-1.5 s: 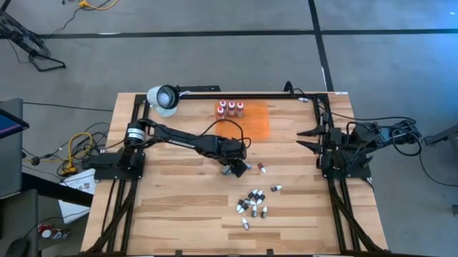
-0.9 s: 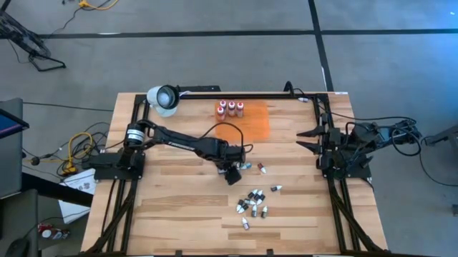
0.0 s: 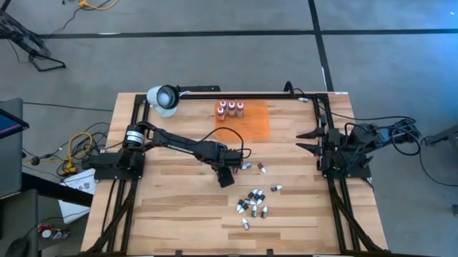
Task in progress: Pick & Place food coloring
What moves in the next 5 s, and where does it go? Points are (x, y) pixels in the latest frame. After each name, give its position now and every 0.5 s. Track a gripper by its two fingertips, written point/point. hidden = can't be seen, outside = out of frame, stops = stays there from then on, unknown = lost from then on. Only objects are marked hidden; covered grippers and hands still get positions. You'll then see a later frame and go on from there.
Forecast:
green food coloring bottle: hidden hidden hidden hidden (213, 176) (212, 176) (211, 175) (211, 174) (216, 173) (224, 172) hidden
robot's left gripper: (223, 166)/(225, 172) (209, 173)/(211, 179) (210, 173)/(214, 181) (215, 169)/(220, 179) (219, 169)/(224, 179) (215, 169)/(219, 179) (214, 169)/(218, 178) (215, 170)/(218, 177) (221, 170)/(224, 176) (238, 165)/(239, 172) (248, 141)/(250, 148)
robot's right gripper: (296, 144)/(296, 138) (297, 150)/(296, 143) (295, 155)/(294, 149) stops

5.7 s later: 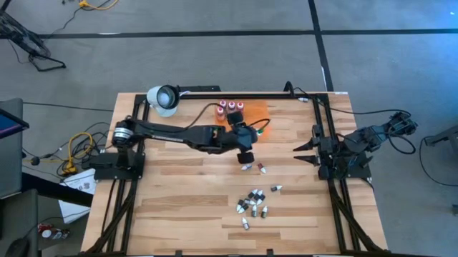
green food coloring bottle: (259, 132) (243, 125) (227, 117) (220, 114) (220, 115) (220, 115) stops
robot's left gripper: (253, 128)/(255, 135) (243, 123)/(246, 129) (223, 115)/(227, 120) (223, 113)/(226, 118) (223, 117)/(227, 121) (220, 113)/(224, 117) (218, 112)/(223, 116) (218, 111)/(224, 116) (221, 114)/(226, 120) (223, 113)/(228, 119) (218, 112)/(225, 117)
robot's right gripper: (294, 157)/(293, 151) (291, 152)/(291, 146) (281, 136)/(283, 131) (254, 127)/(255, 122) (250, 121)/(252, 116) (250, 121)/(251, 116) (250, 121)/(251, 116) (249, 122)/(251, 118) (249, 123)/(251, 118) (250, 124)/(251, 119) (250, 126)/(251, 121)

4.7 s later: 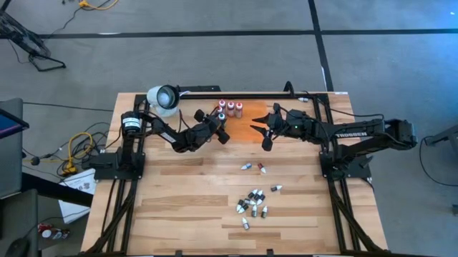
robot's left gripper: (220, 113)/(226, 119) (217, 112)/(224, 117) (216, 112)/(223, 117) (213, 111)/(220, 116) (209, 112)/(217, 116) (215, 138)/(221, 145) (227, 177)/(225, 187) (224, 167)/(225, 177) (224, 166)/(225, 175) stops
robot's right gripper: (250, 125)/(252, 120) (250, 126)/(251, 121) (250, 126)/(251, 122) (250, 127)/(251, 122) (250, 128)/(251, 123) (254, 148)/(254, 143) (255, 161)/(254, 156) (261, 160)/(262, 156) (265, 152)/(267, 147) (299, 121)/(303, 118) (299, 114)/(303, 112)

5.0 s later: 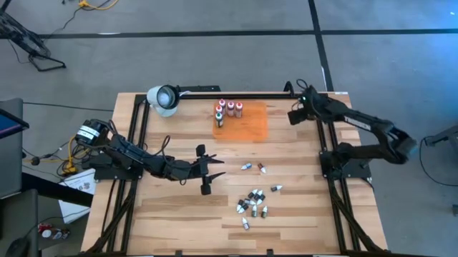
robot's right gripper: (299, 114)/(303, 112) (292, 97)/(299, 96) (294, 100)/(303, 99) (297, 98)/(304, 99) (297, 99)/(302, 101) (292, 103)/(296, 104) (293, 97)/(296, 98) (301, 94)/(303, 95) (303, 95)/(303, 95) (302, 100)/(302, 100) (301, 103)/(301, 103)

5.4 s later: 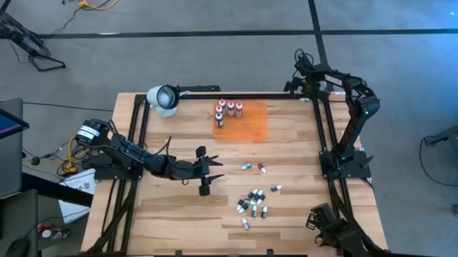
dark food coloring bottle with white cap: (304, 100) (301, 103) (291, 104) (288, 104) (287, 104) (287, 104) (287, 104) (287, 104) hidden hidden (272, 93)
robot's left gripper: (223, 165)/(224, 174) (223, 164)/(224, 173) (223, 164)/(224, 173) (223, 164)/(224, 173) (223, 163)/(225, 172) (223, 163)/(225, 172) (224, 163)/(225, 172) (224, 163)/(226, 172) (225, 162)/(226, 171) (225, 159)/(227, 168) (223, 150)/(226, 159)
robot's right gripper: (308, 95)/(308, 95) (306, 102)/(306, 102) (302, 104)/(302, 104) (294, 97)/(294, 97) (282, 99)/(285, 99) (282, 101)/(290, 100) (283, 105)/(289, 105) (285, 106)/(288, 106) (282, 106)/(285, 105) (277, 91)/(280, 90) (269, 94)/(271, 92)

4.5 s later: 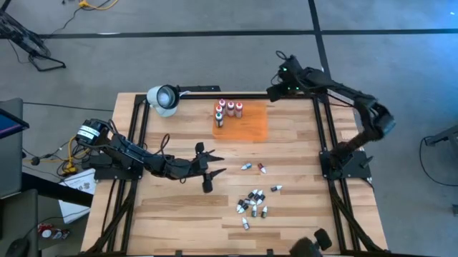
dark food coloring bottle with white cap: hidden (272, 93) (267, 114) (261, 111) (255, 108) (253, 121) (248, 124) stops
robot's left gripper: (225, 159)/(227, 168) (223, 150)/(226, 159) (221, 145)/(225, 153) (221, 145)/(225, 153) (221, 145)/(225, 153) (220, 145)/(225, 153) (226, 152)/(228, 160) (233, 152)/(234, 160) (249, 160)/(250, 167) (249, 161)/(250, 168) (247, 164)/(248, 171)
robot's right gripper: (277, 91)/(280, 90) (269, 94)/(271, 92) (264, 114)/(265, 112) (257, 108)/(259, 106) (251, 108)/(253, 106) (253, 111)/(257, 108) (253, 116)/(257, 108) (267, 131)/(271, 121) (271, 140)/(275, 130) stops

